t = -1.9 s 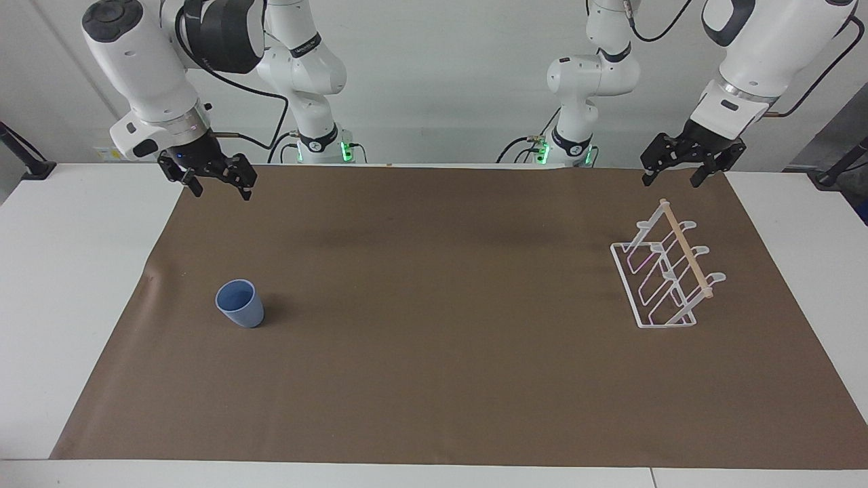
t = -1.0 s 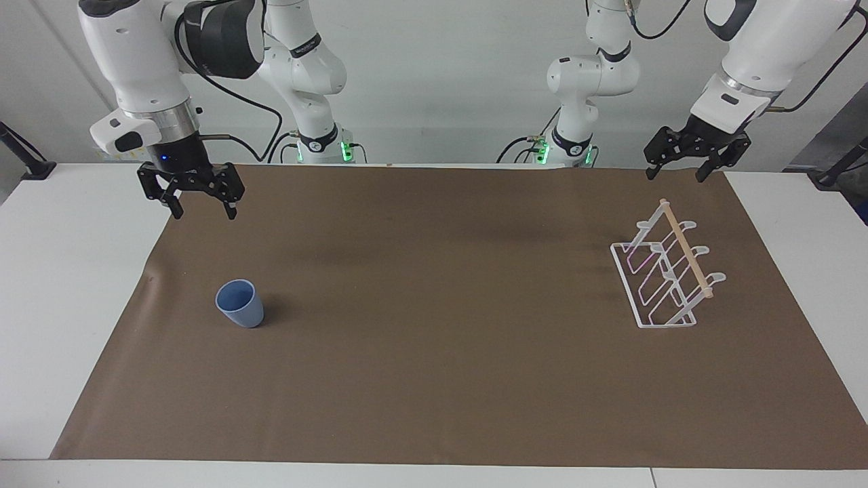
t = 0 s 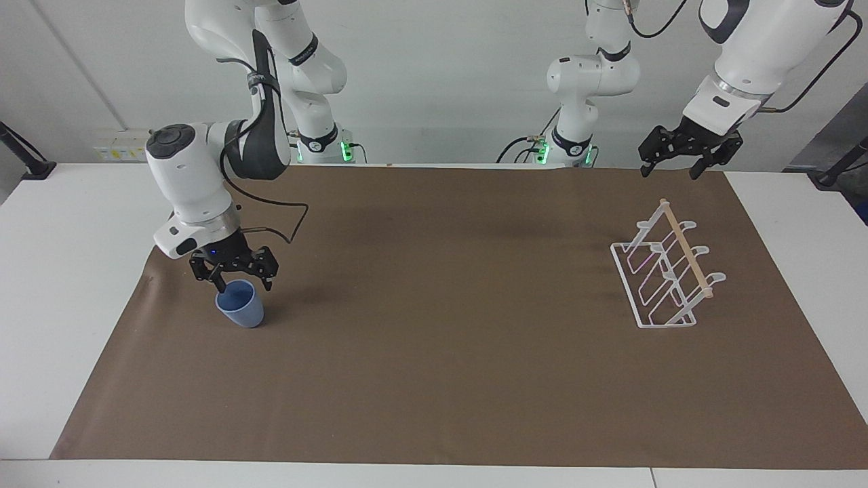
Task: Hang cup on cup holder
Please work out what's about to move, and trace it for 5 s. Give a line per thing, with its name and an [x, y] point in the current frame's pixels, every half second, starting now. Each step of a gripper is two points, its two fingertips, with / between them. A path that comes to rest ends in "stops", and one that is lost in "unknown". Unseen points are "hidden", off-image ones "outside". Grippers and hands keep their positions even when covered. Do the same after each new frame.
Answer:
blue plastic cup: [240, 304] [240, 304] [240, 304] [241, 302] [243, 300] [248, 293] [253, 269] [277, 239] [340, 229] [426, 216] [495, 185]
robot's left gripper: [647, 174]/[693, 175] [648, 174]/[694, 175] [648, 174]/[694, 175] [647, 173]/[693, 175] [646, 176]/[691, 177] [644, 176]/[688, 176] [641, 173]/[683, 172] [623, 171]/[645, 155] [607, 176]/[603, 149] [598, 175]/[584, 145] [558, 183]/[547, 157]
robot's right gripper: [225, 290]/[268, 288] [235, 291]/[276, 289] [239, 293]/[274, 291] [256, 295]/[261, 295] [256, 295]/[259, 295] [264, 288]/[266, 287] [267, 257]/[270, 256] [291, 225]/[293, 225] [352, 213]/[355, 212] [432, 197]/[434, 195] [496, 165]/[498, 163]

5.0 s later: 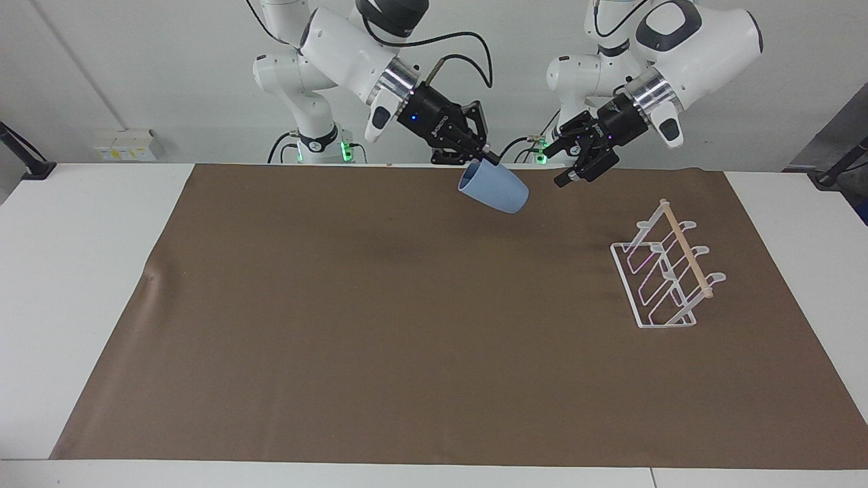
blue plastic cup: [494, 186] [515, 173] [517, 172] [517, 172] [516, 173] [514, 174] [513, 175] [516, 175] [530, 181] [561, 190] [612, 201]
robot's left gripper: [560, 183]/[548, 157] [552, 181]/[540, 157] [549, 187]/[540, 166] [554, 192]/[540, 172] [546, 195]/[534, 176] [539, 195]/[529, 178] [530, 195]/[523, 181] [530, 195]/[523, 182] [545, 203]/[541, 190] [573, 206]/[578, 195] [626, 214]/[636, 199]
robot's right gripper: [494, 166]/[495, 164] [519, 150]/[521, 148] [519, 151]/[521, 149] [519, 151]/[521, 149] [518, 152]/[520, 150] [518, 152]/[520, 150] [516, 154]/[518, 152] [509, 159]/[527, 141] [498, 163]/[529, 129] [488, 170]/[524, 136] [437, 192]/[474, 164]

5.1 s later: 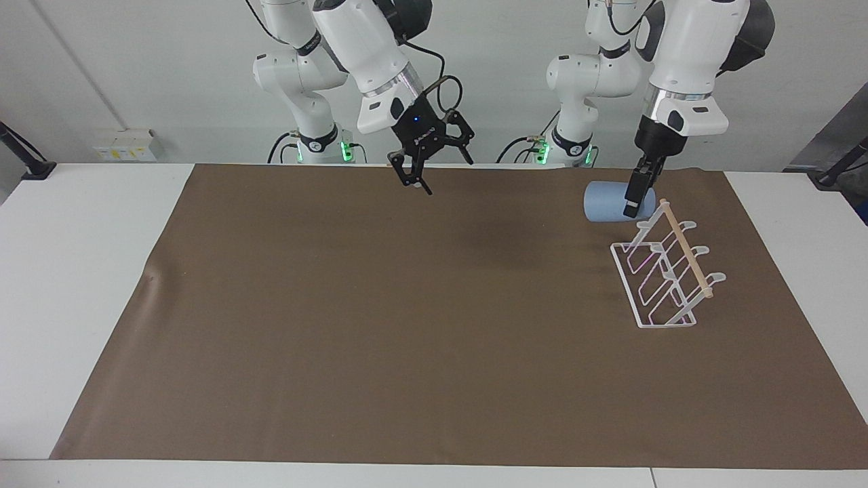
blue plastic cup: [618, 202] [678, 214] [701, 250] [700, 264] [694, 270] [689, 272] [673, 280] [656, 294] stops
robot's left gripper: [633, 215]/[643, 199] [695, 225]/[705, 206] [720, 261]/[733, 240] [715, 273]/[727, 252] [707, 282]/[718, 260] [702, 284]/[714, 262] [690, 286]/[704, 263] [688, 286]/[710, 259] [676, 284]/[695, 259] [667, 258]/[691, 234] [641, 221]/[676, 206]
robot's right gripper: [431, 192]/[468, 164] [376, 191]/[418, 168] [321, 192]/[367, 184] [280, 189]/[326, 186] [281, 190]/[323, 189] [266, 188]/[310, 189] [265, 188]/[309, 190] [259, 188]/[303, 191] [252, 188]/[296, 192] [246, 183]/[290, 187] [237, 181]/[281, 184]

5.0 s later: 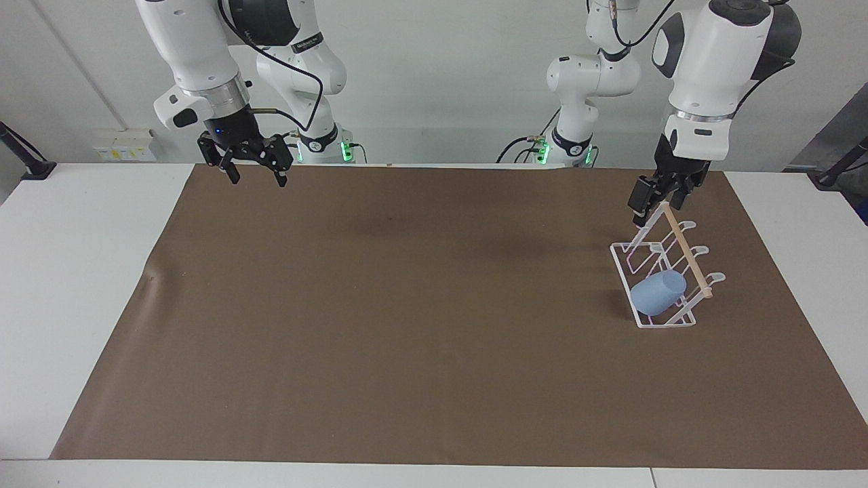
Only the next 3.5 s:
robot's left gripper: [642, 222]/[676, 207] [635, 194]/[680, 189] [648, 175]/[694, 175] stops
robot's right gripper: [238, 181]/[282, 184] [231, 179]/[275, 182] [225, 176]/[269, 179] [223, 176]/[266, 179] [222, 176]/[267, 178] [221, 178]/[267, 176] [222, 173]/[269, 171] [223, 171]/[270, 169]

